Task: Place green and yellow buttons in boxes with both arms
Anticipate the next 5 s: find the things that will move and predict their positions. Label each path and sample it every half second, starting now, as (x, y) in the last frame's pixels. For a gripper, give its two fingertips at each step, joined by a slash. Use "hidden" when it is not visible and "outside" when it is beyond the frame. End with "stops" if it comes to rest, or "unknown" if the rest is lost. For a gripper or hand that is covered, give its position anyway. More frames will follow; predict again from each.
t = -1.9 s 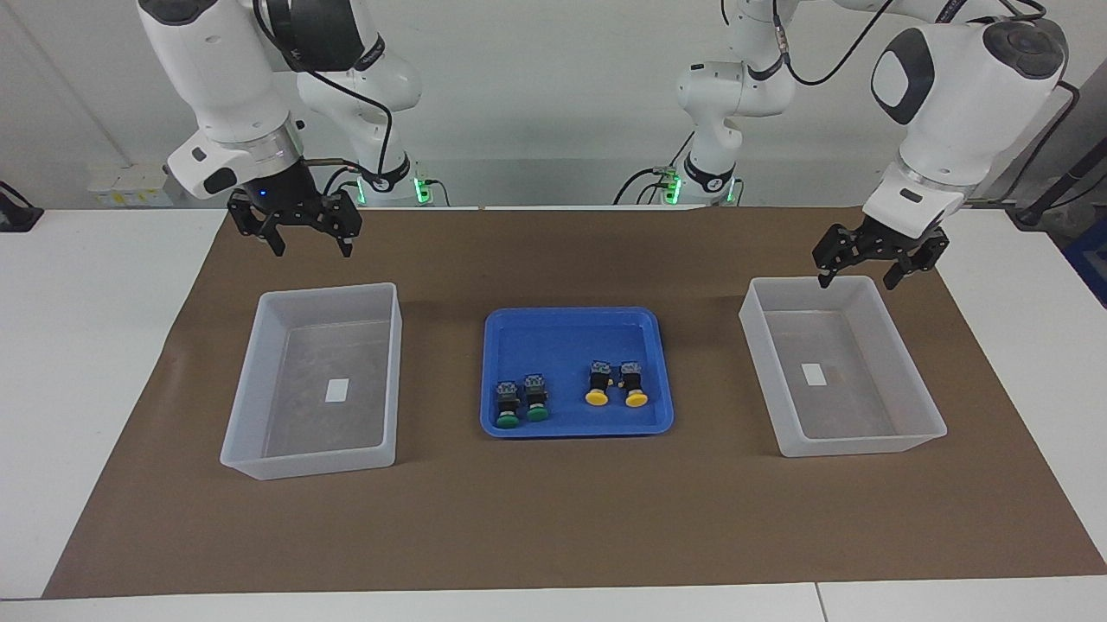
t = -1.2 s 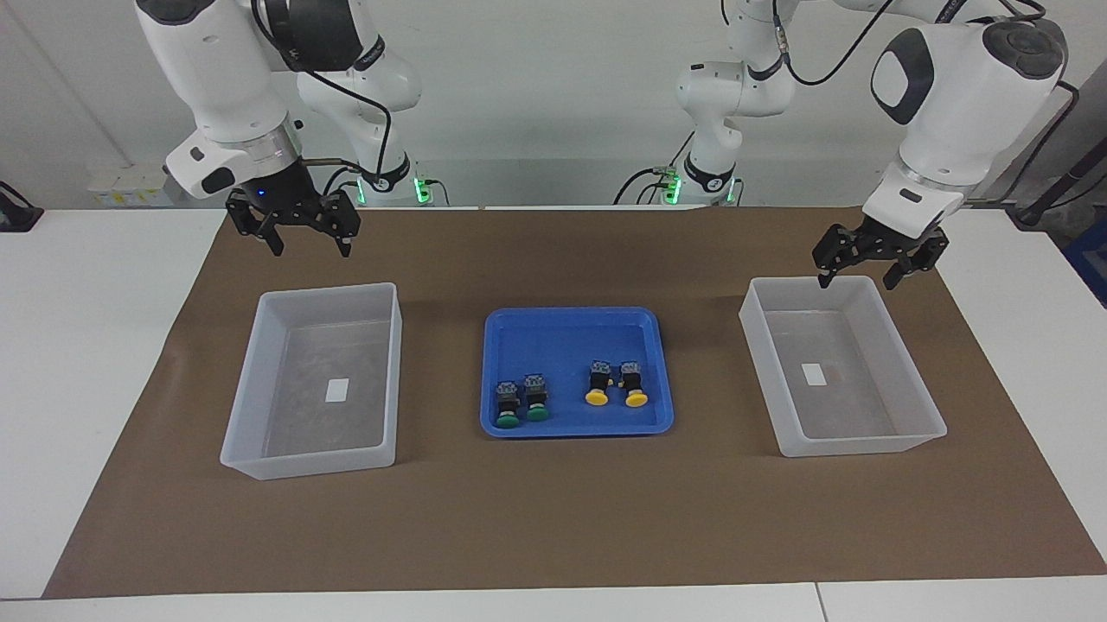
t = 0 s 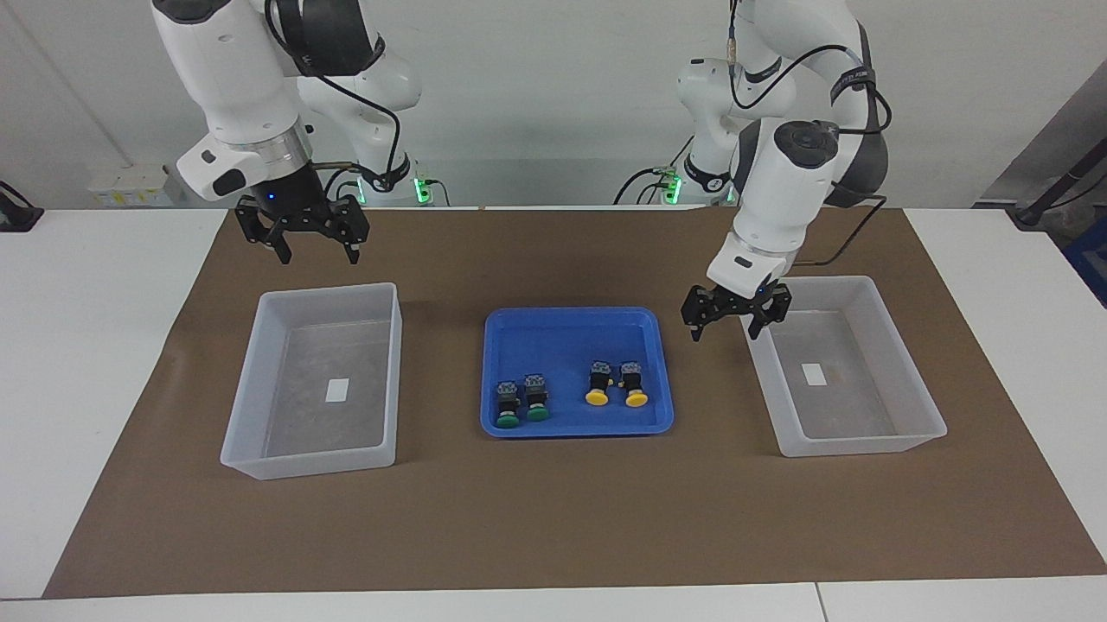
yellow button: (633, 384) (633, 384) (633, 384) (633, 384) (633, 384) (634, 384) (635, 386) (639, 386) (669, 383) (767, 379) (859, 374)
robot's left gripper: (699, 337)/(752, 335) (662, 354)/(711, 352) (625, 378)/(672, 375) (619, 390)/(660, 386) (618, 398)/(652, 394) (621, 402)/(647, 399) (625, 403)/(644, 401) (627, 404)/(646, 402) (651, 400)/(671, 396) (756, 391)/(777, 386) (855, 389)/(876, 386)
robot's right gripper: (288, 259)/(351, 259) (319, 295)/(380, 295) (397, 341)/(454, 338) (444, 378)/(498, 373) (484, 393)/(529, 388) (490, 397)/(529, 392) (492, 399)/(523, 396) (493, 400)/(522, 397) (492, 401)/(521, 398) (490, 403)/(520, 400) (495, 411)/(524, 407)

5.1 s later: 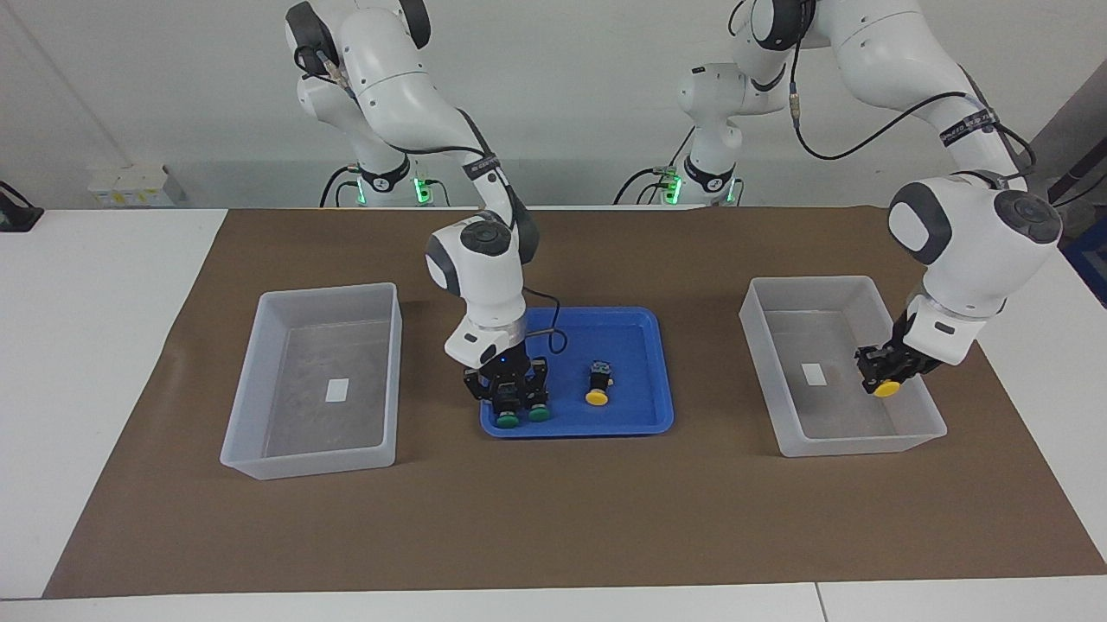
green button: (507, 404) (495, 404) (383, 401) (335, 403) (334, 415) (349, 429) stops
yellow button: (880, 373) (865, 377) (854, 380) (847, 385) stops
robot's left gripper: (871, 389)/(892, 385) (859, 392)/(879, 389) (849, 394)/(868, 392) (843, 394)/(872, 390) (855, 387)/(887, 385) (749, 384)/(782, 382) (664, 379)/(696, 379) (602, 383)/(643, 387) (585, 378)/(632, 384) (582, 384)/(622, 390) (595, 390)/(616, 393)
robot's right gripper: (495, 411)/(524, 407) (492, 410)/(513, 409) (365, 404)/(390, 406) (321, 404)/(345, 403) (325, 424)/(348, 420) (340, 434)/(363, 429) (319, 422)/(359, 416) (347, 409)/(388, 402) (448, 400)/(492, 393) (482, 411)/(526, 403) (482, 414)/(531, 405)

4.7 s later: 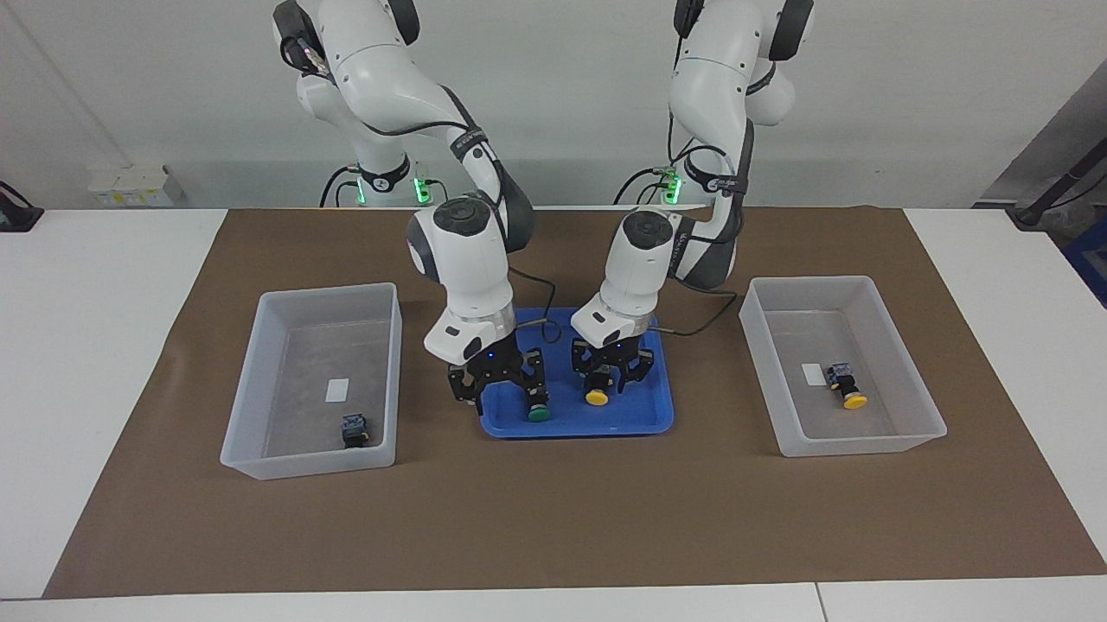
green button: (536, 397) (536, 397) (536, 397) (537, 397) (530, 396) (489, 391) (381, 384) (326, 399) (307, 418) (307, 429) (313, 434)
yellow button: (598, 384) (622, 392) (666, 398) (762, 399) (833, 394) (836, 396) (821, 400) stops
robot's left gripper: (585, 386)/(619, 391) (602, 393)/(622, 396) (648, 405)/(670, 406) (756, 405)/(778, 403) (839, 398)/(861, 397) (829, 403)/(850, 402) (814, 406)/(837, 405) (818, 396)/(860, 394) (836, 346)/(881, 347) (845, 268)/(897, 271) (830, 253)/(890, 257)
robot's right gripper: (481, 412)/(525, 404) (490, 411)/(540, 400) (509, 401)/(557, 390) (517, 393)/(563, 382) (528, 394)/(548, 389) (483, 387)/(506, 383) (373, 375)/(398, 375) (306, 385)/(331, 381) (303, 410)/(326, 406) (299, 427)/(322, 423) (284, 434)/(325, 425)

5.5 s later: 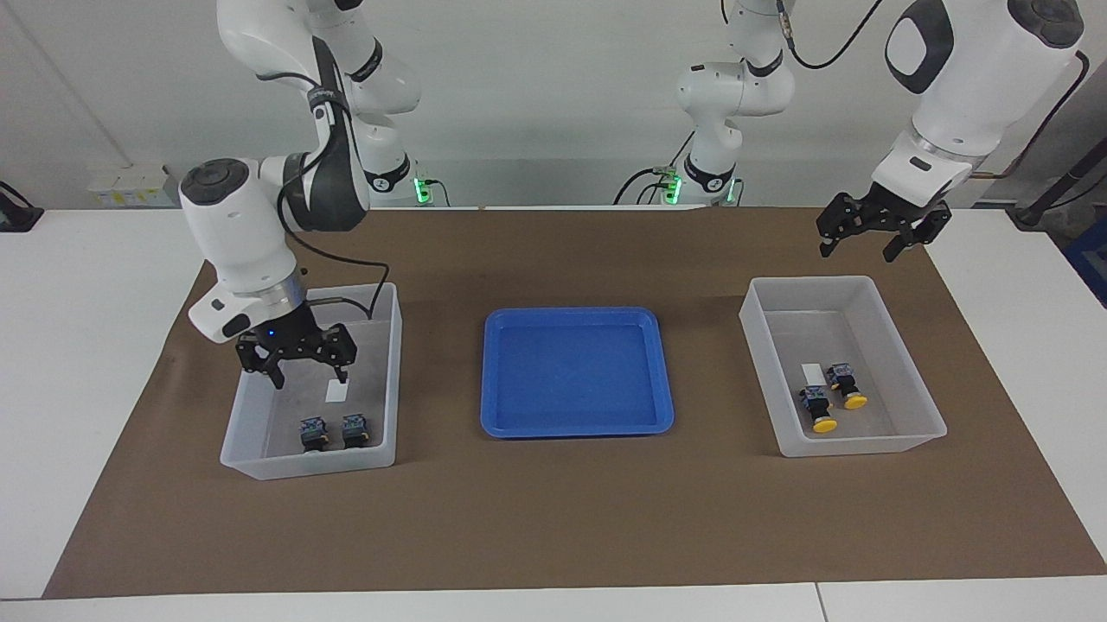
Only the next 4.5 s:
robot's right gripper: (282, 385)/(340, 380) (322, 317)/(381, 317) (304, 271)/(365, 274) (289, 268)/(349, 270) (288, 268)/(349, 269) (288, 267)/(349, 269) (288, 267)/(349, 269) (288, 267)/(349, 269) (274, 271)/(335, 274) (271, 243)/(335, 246)

